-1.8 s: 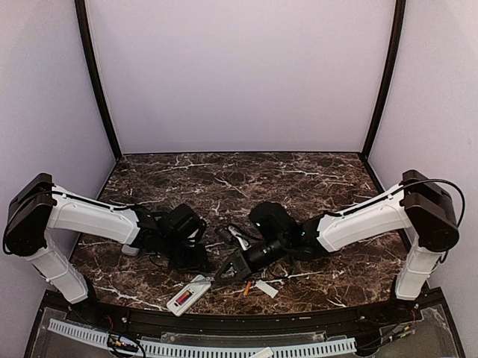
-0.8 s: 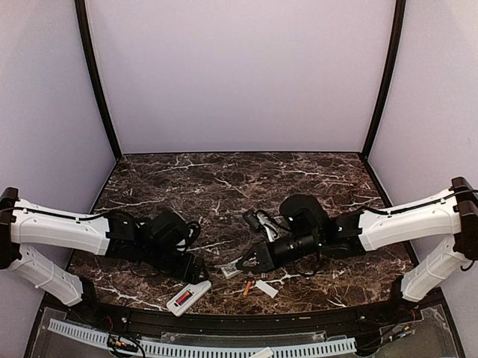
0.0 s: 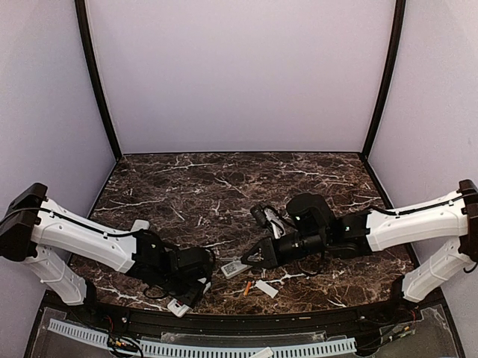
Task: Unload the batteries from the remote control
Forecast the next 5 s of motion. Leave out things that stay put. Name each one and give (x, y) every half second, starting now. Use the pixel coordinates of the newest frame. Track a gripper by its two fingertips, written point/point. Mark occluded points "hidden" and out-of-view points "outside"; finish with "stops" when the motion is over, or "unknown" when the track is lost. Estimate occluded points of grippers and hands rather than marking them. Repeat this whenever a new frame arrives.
white remote with red battery: (189, 295) (201, 295) (210, 289) (217, 282) (220, 280) stops
thin clear-handled screwdriver: (240, 260) (246, 255) (253, 251) (260, 246) (259, 253) (253, 266) (243, 272) (240, 275) stops
robot's left gripper: (185, 289)/(201, 298) (192, 288)/(205, 298) (207, 281)/(218, 293) (218, 271)/(228, 284) (208, 253)/(232, 271) (184, 273)/(206, 272) (185, 284)/(201, 279) (189, 288)/(201, 284) (192, 289)/(203, 286) (195, 289)/(204, 286) (197, 288)/(204, 286)
robot's right gripper: (243, 260)/(245, 260) (248, 254)/(249, 254) (256, 252)/(257, 251) (263, 248)/(265, 248) (266, 235)/(268, 235) (258, 266)/(260, 265) (244, 271)/(246, 270) (239, 276)/(242, 275) stops

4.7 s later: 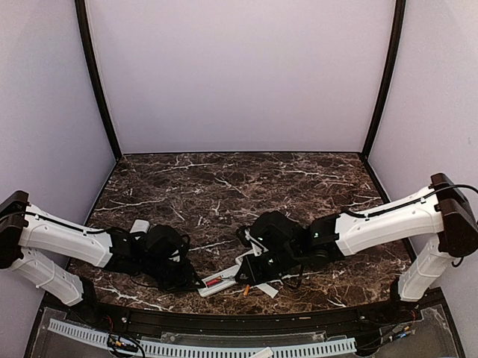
orange battery: (247, 288) (247, 288) (247, 288) (247, 288) (248, 289) (248, 289) (249, 289) (249, 289) (250, 290) (254, 293) (259, 297)
thin clear-handled screwdriver: (237, 277) (239, 277) (240, 276) (239, 276) (238, 275) (239, 276) (240, 276) (242, 278) (242, 277) (238, 272) (236, 267)

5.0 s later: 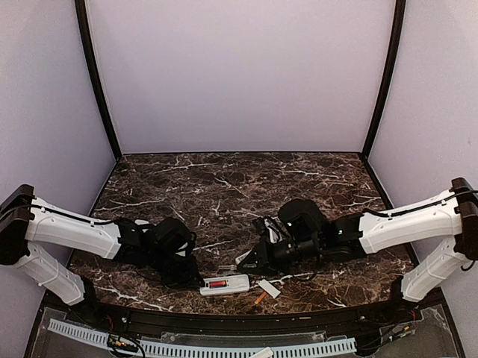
orange battery: (261, 298) (266, 301) (271, 304) stops
thin clear-handled screwdriver: (237, 267) (240, 273) (243, 278) stops
robot's right gripper: (238, 269)/(241, 270) (242, 277)/(245, 277) (243, 280)/(246, 281) (243, 282)/(246, 282) (242, 278)/(245, 279) (242, 278)/(245, 278) (242, 278)/(245, 278) (240, 277)/(243, 277) (240, 279)/(243, 279) stops

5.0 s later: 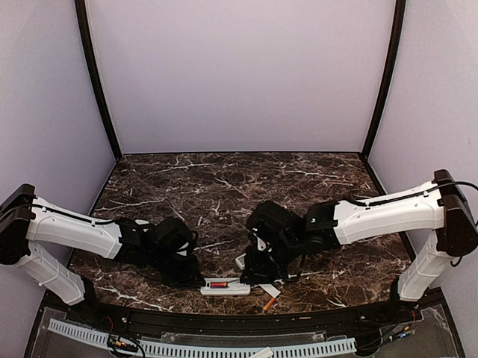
thin clear-handled screwdriver: (243, 279) (243, 279) (243, 279) (241, 276) (232, 266) (237, 260) (264, 255) (282, 247) stops
robot's left gripper: (201, 286)/(205, 285) (201, 286)/(205, 285) (201, 286)/(205, 285) (201, 286)/(205, 286) (201, 286)/(206, 286) (202, 285)/(206, 285) (194, 270)/(213, 270) (234, 261)/(254, 279) (227, 267)/(247, 290) (214, 262)/(235, 280) (214, 261)/(236, 277)
robot's right gripper: (241, 282)/(244, 282) (242, 282)/(245, 283) (242, 281)/(245, 282) (243, 281)/(245, 282) (242, 280)/(244, 281) (236, 263)/(239, 264) (265, 258)/(267, 260) (286, 245)/(289, 246) stops

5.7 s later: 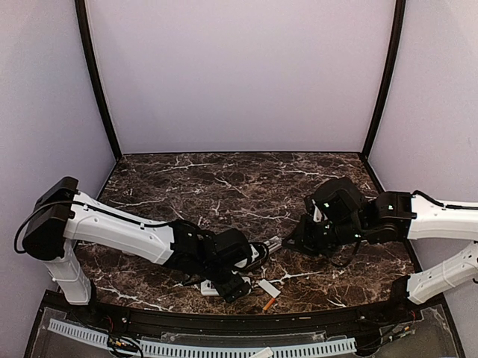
white remote with red battery: (226, 286) (226, 286) (226, 286) (226, 286) (226, 286) (226, 287) (218, 283) (202, 276) (199, 277) (196, 279) (200, 278)
thin clear-handled screwdriver: (282, 242) (280, 235) (279, 229) (283, 235) (287, 240) (288, 239) (287, 239) (285, 240) (281, 241) (278, 242) (276, 241)
robot's left gripper: (230, 270)/(246, 293) (238, 276)/(248, 291) (215, 260)/(224, 264) (202, 253)/(226, 259) (225, 268)/(248, 283) (227, 270)/(247, 284) (225, 270)/(240, 279) (193, 256)/(210, 257) (185, 264)/(210, 264) (180, 281)/(208, 278) (195, 291)/(222, 288)
robot's right gripper: (284, 242)/(287, 244) (279, 234)/(282, 235) (279, 228)/(281, 229) (283, 239)/(285, 240) (289, 240)/(292, 241) (289, 240)/(291, 241) (289, 240)/(291, 241) (286, 242)/(288, 243) (280, 243)/(282, 244) stops

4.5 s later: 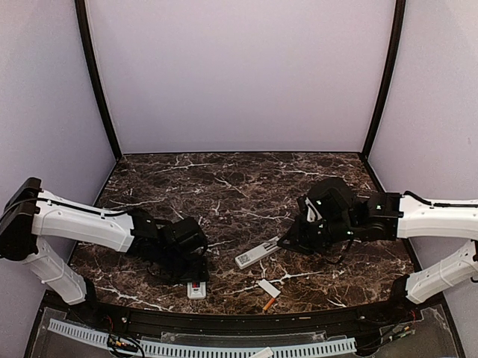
white remote with red battery: (196, 279) (200, 278) (204, 276) (205, 274) (205, 273) (205, 273) (205, 273) (208, 274) (211, 274) stops
thin clear-handled screwdriver: (278, 242) (276, 241) (274, 240) (274, 242) (258, 252) (235, 263) (228, 266) (230, 266) (240, 258) (249, 252) (244, 260)
robot's left gripper: (180, 281)/(208, 278) (195, 291)/(222, 288) (218, 284)/(244, 283) (216, 272)/(242, 271) (183, 269)/(210, 266) (167, 274)/(189, 270) (174, 277)/(190, 274) (186, 265)/(196, 265) (194, 264)/(204, 265) (184, 267)/(201, 266) (178, 276)/(197, 272)
robot's right gripper: (279, 244)/(282, 245) (277, 244)/(280, 245) (274, 240)/(277, 241) (277, 240)/(279, 241) (262, 253)/(265, 253) (234, 263)/(237, 263) (227, 265)/(229, 263) (231, 264)/(234, 263) (233, 263)/(236, 261) (249, 252)/(252, 251) (244, 261)/(246, 260)

